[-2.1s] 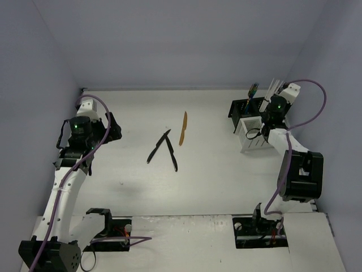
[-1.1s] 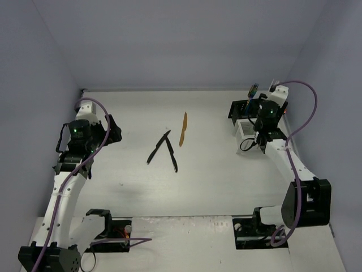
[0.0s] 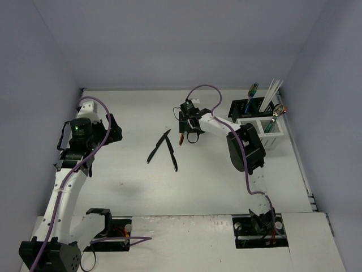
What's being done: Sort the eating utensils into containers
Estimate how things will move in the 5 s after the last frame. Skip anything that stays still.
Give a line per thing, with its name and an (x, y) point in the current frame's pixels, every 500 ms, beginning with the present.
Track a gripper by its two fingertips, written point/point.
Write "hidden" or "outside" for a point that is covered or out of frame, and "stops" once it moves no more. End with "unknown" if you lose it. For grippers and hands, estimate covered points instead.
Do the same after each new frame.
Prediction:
gold knife: (183, 129) (182, 129) (185, 133) (192, 157) (193, 160) (193, 160) (191, 160) (204, 130) hidden hidden hidden
robot's right gripper: (184, 132)/(195, 131) (178, 132)/(185, 131) (184, 136)/(185, 136) (194, 164)/(197, 163) (192, 165)/(195, 164) (192, 164)/(195, 164) (192, 163)/(193, 162) (200, 134)/(201, 134) (250, 112)/(251, 113) (254, 117)/(255, 118) (247, 123)/(254, 125)

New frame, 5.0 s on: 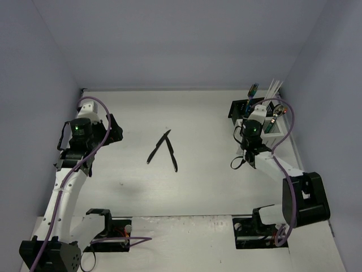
black knife: (171, 154) (171, 154) (171, 154) (172, 153) (179, 153) (186, 152) (208, 136) (243, 107) (260, 107) hidden hidden
robot's left gripper: (102, 134)/(121, 130) (102, 134)/(121, 130) (102, 135)/(122, 130) (103, 135)/(122, 130) (103, 135)/(122, 130) (103, 135)/(122, 130) (103, 135)/(122, 130) (103, 135)/(122, 130) (105, 136)/(124, 131) (112, 138)/(130, 134) (133, 135)/(150, 139)
robot's right gripper: (249, 124)/(254, 126) (224, 105)/(237, 105) (177, 152)/(189, 147) (169, 157)/(176, 155) (168, 157)/(172, 156) (172, 155)/(173, 155) (200, 141)/(201, 141) (243, 105)/(244, 105) (256, 110)/(257, 110) (249, 117)/(254, 119) (242, 113)/(250, 115)

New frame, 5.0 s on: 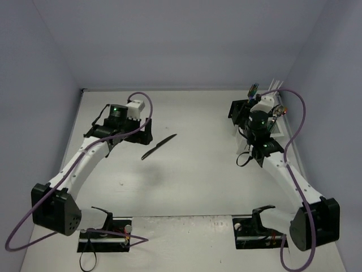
black knife: (158, 147) (158, 147) (158, 147) (158, 147) (161, 147) (179, 121) (189, 123) (193, 123) (212, 119) (255, 106) (252, 109)
robot's left gripper: (135, 134)/(152, 138) (151, 141)/(160, 145) (157, 147)/(159, 149) (157, 147)/(160, 149) (161, 148)/(162, 148) (180, 124)/(181, 125) (190, 128)/(190, 129) (191, 128)/(192, 129) (176, 125)/(190, 132) (115, 126)/(135, 125) (92, 141)/(115, 139)
robot's right gripper: (241, 113)/(250, 115) (238, 120)/(248, 123) (237, 125)/(246, 127) (236, 127)/(245, 129) (229, 127)/(239, 129) (205, 113)/(215, 114) (194, 111)/(203, 111) (195, 112)/(195, 112) (212, 110)/(212, 110) (261, 96)/(261, 96) (256, 110)/(256, 110)

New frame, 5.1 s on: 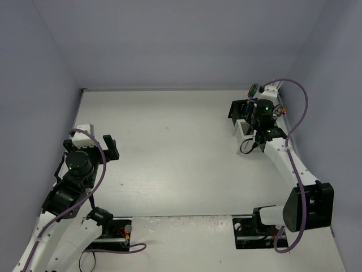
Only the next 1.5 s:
black knife: (251, 110) (247, 116) stops
robot's left gripper: (91, 143)/(115, 140) (90, 144)/(113, 141) (80, 147)/(105, 144) (75, 155)/(100, 150)
robot's right gripper: (255, 112)/(255, 112) (250, 105)/(269, 110) (279, 120)/(304, 128) (275, 139)/(302, 144)

